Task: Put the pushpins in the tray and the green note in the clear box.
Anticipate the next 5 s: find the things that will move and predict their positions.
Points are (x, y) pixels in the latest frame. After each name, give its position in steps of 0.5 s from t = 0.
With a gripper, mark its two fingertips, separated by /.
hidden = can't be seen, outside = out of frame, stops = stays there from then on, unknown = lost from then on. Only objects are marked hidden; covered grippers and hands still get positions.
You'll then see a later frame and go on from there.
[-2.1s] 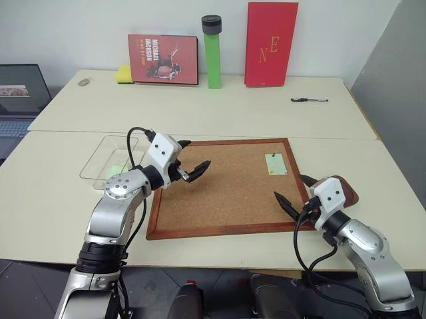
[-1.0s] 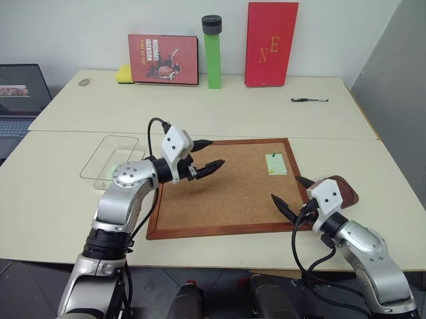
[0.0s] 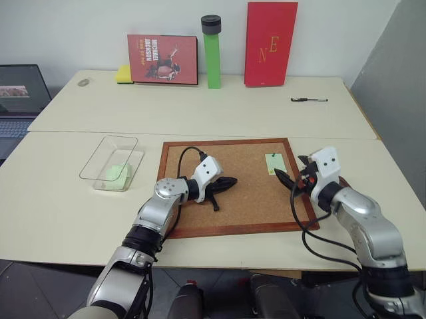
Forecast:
green pushpin: (274, 155) hidden (272, 155) (270, 154) (270, 144) (291, 158) (313, 173) (329, 183) (329, 180) hidden (329, 180)
small grey oval object: (83, 82) (83, 82) (81, 83) (77, 85) stops
right gripper: (274, 169)/(298, 156) (267, 153)/(285, 146) (267, 156)/(278, 152) (268, 154)/(272, 153) (268, 144)/(272, 142) (290, 159)/(293, 157) (311, 173)/(314, 172) (328, 185)/(334, 182) (318, 180)/(333, 174) (280, 170)/(294, 165) (274, 168)/(284, 164)

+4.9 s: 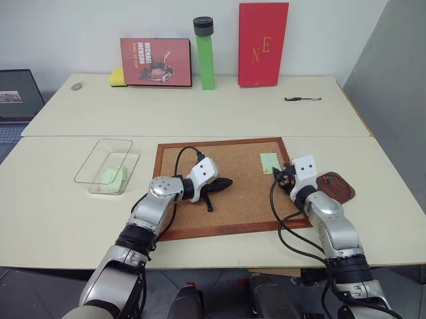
white pushpin: (280, 170) (280, 170) (282, 156) (309, 161) (332, 184) (332, 183) hidden (333, 183) (332, 183) (332, 183) hidden
yellow pushpin: (266, 171) (266, 171) (266, 170) (267, 171) (266, 171) (266, 171) (266, 171) (266, 171) (266, 170) (265, 163) (264, 149)
red Michael Jackson book: (156, 62) (156, 62) (156, 62) (157, 62) (156, 63) (156, 66) (158, 80) stops
right gripper: (273, 167)/(285, 163) (277, 169)/(281, 167) (280, 156)/(284, 154) (307, 161)/(310, 159) (331, 185)/(334, 183) (328, 185)/(339, 181) (304, 173)/(317, 167) (264, 171)/(274, 165) (261, 169)/(271, 164) (262, 162)/(267, 160) (262, 148)/(264, 146)

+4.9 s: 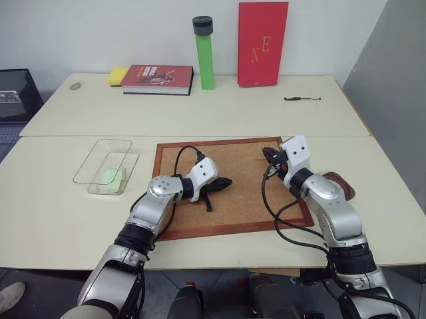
green paper note: (269, 158) (268, 148) (259, 141) (251, 138) (249, 136) (246, 136) (240, 138) (239, 138) (239, 137) (211, 138) (148, 145)
yellow pushpin: (264, 151) (261, 141) (252, 135) (247, 130) (246, 127) (246, 120) hidden hidden (337, 187) (336, 187) hidden
small grey oval object: (75, 86) (75, 83) (77, 80) (74, 81) (72, 82) (63, 86) hidden hidden hidden hidden hidden
left gripper: (232, 180)/(232, 181) (220, 159)/(222, 167) (233, 129)/(241, 152) (251, 127)/(258, 148) (251, 132)/(254, 141) (250, 136)/(252, 138) (245, 138)/(246, 139) (243, 138)/(245, 140) (243, 137)/(244, 139) (213, 138)/(215, 139) (146, 145)/(149, 147)
right gripper: (262, 150)/(265, 148) (259, 140)/(261, 138) (251, 133)/(252, 131) (245, 128)/(247, 126) (244, 126)/(246, 124) (255, 127)/(257, 125) (309, 167)/(311, 165) (333, 190)/(335, 188) (334, 193)/(342, 189) (310, 185)/(323, 175) (249, 179)/(258, 165)

